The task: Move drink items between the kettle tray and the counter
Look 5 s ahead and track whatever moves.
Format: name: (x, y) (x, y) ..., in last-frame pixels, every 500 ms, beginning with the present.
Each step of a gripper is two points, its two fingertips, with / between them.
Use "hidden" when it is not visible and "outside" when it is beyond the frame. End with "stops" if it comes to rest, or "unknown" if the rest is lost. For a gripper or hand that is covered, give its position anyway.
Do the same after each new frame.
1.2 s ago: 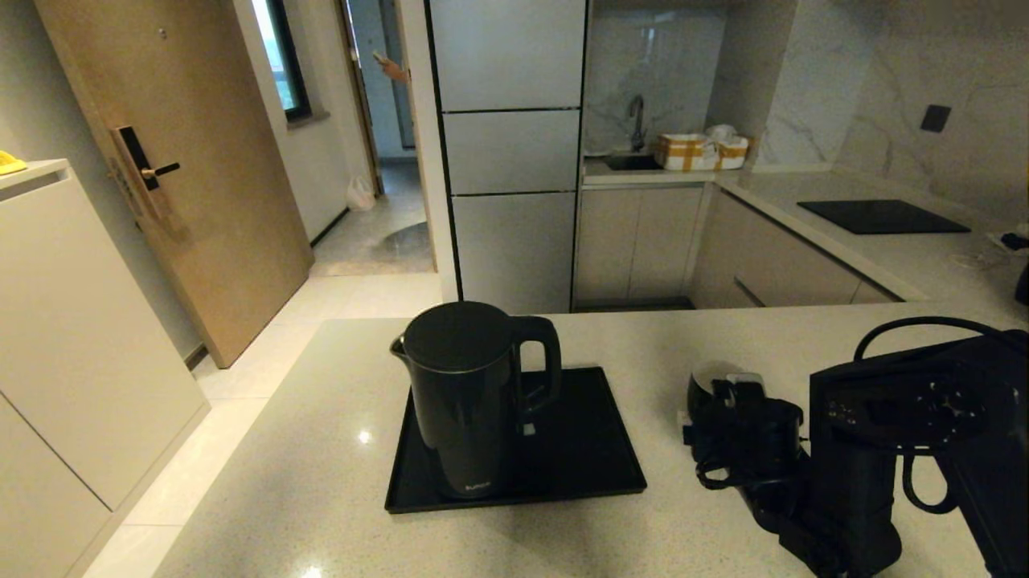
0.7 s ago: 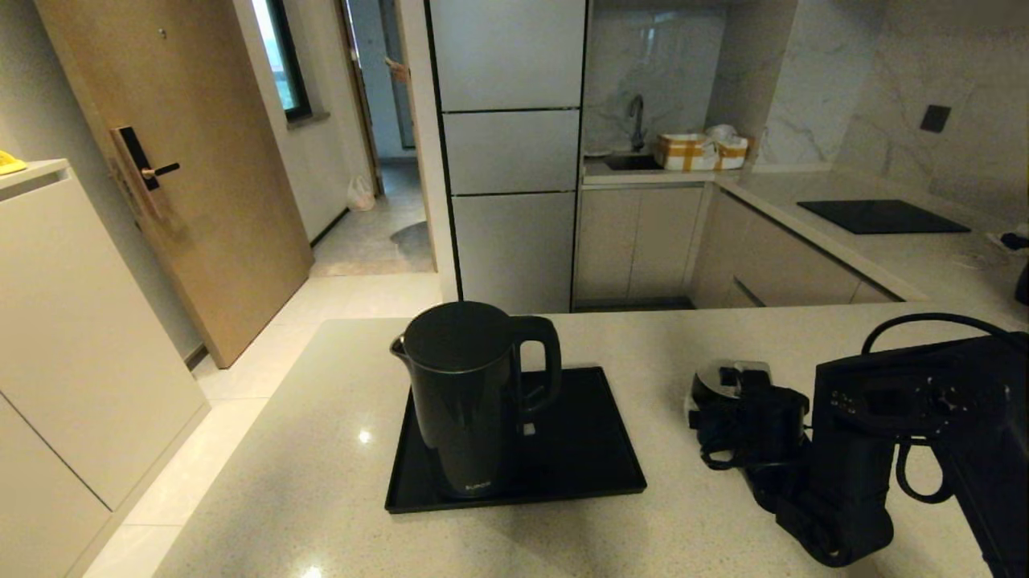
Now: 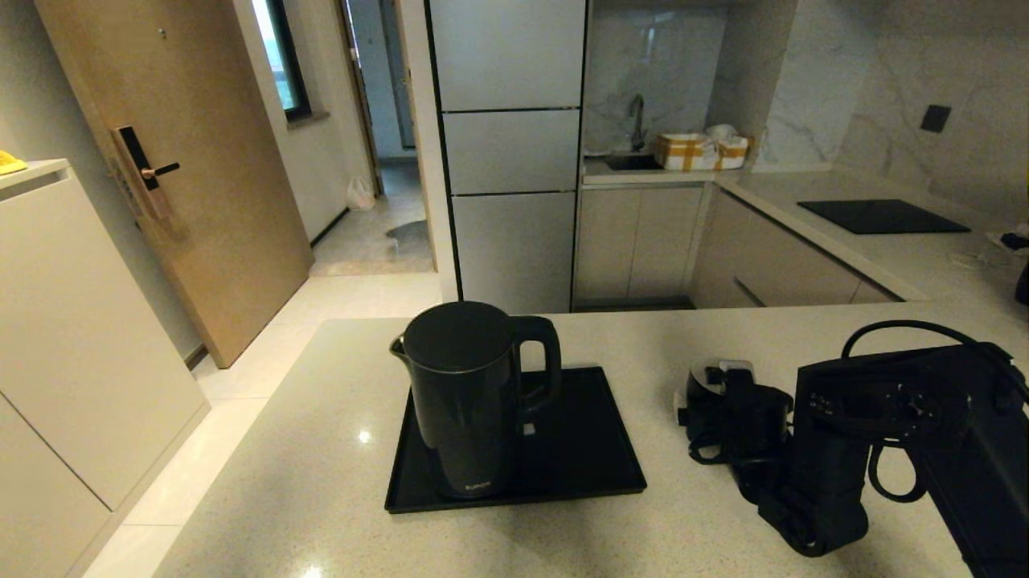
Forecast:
black mug with white interior: (712, 403) (712, 403) (712, 403) (711, 403) (710, 402) (702, 399) (670, 397) (623, 403) (613, 409) (596, 405) (580, 400)
robot's right gripper: (676, 390)/(741, 389) (676, 387)/(740, 387) (676, 388)/(740, 388) (676, 389)/(741, 388) (682, 389)/(736, 388) (679, 385)/(733, 384) (642, 389)/(696, 384) (598, 401)/(653, 391) (581, 410)/(636, 398) (570, 424)/(623, 411) (565, 429)/(626, 414)

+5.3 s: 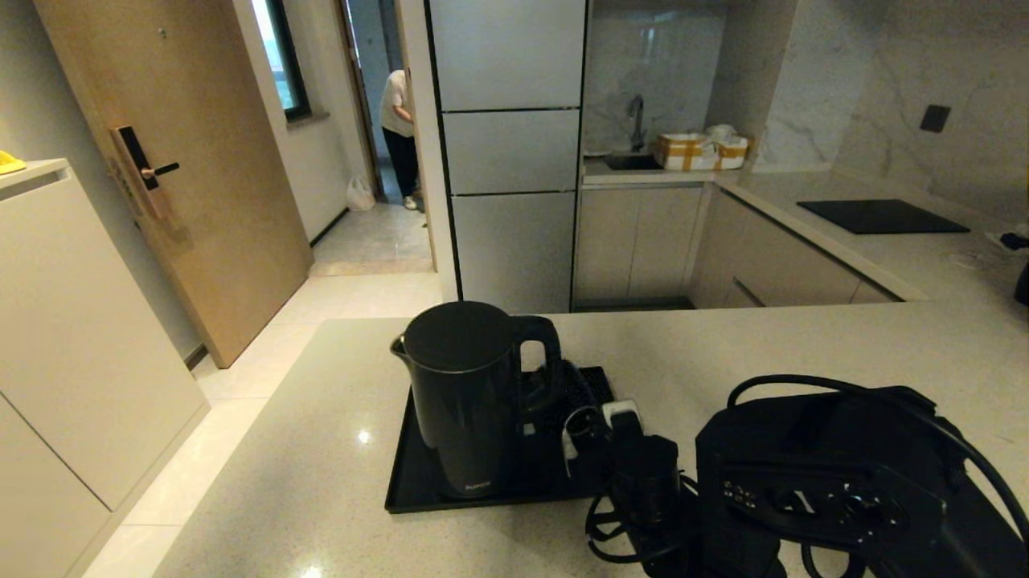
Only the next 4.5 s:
robot's right gripper: (564, 430)/(627, 415) (563, 430)/(628, 415) (565, 432)/(630, 416) (603, 411)/(673, 401) (702, 325)/(792, 325) (923, 309)/(988, 313) outside outside outside outside

